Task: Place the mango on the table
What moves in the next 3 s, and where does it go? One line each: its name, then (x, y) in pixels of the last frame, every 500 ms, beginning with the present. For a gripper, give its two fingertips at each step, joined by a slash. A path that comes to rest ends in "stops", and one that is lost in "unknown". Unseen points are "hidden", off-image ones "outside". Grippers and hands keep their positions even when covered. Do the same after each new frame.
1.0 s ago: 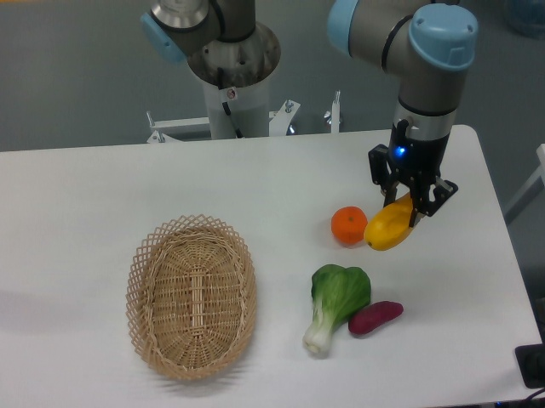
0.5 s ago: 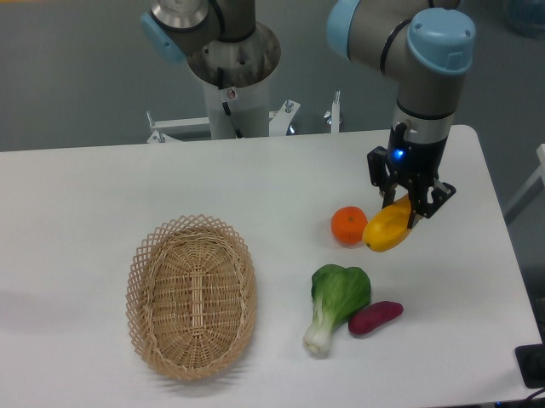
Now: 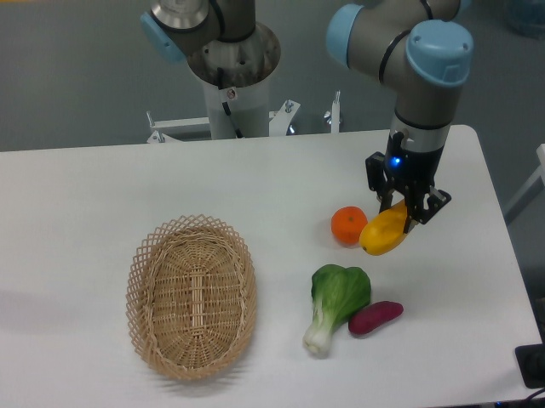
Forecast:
yellow mango: (385, 229) (399, 254) (404, 269) (399, 263) (403, 265) stops
gripper: (404, 226)/(386, 214) (418, 253)/(402, 241) (422, 270)/(408, 257) (417, 262)/(404, 249) (421, 266)/(396, 242) (433, 271)/(400, 240) (447, 252)/(409, 216)

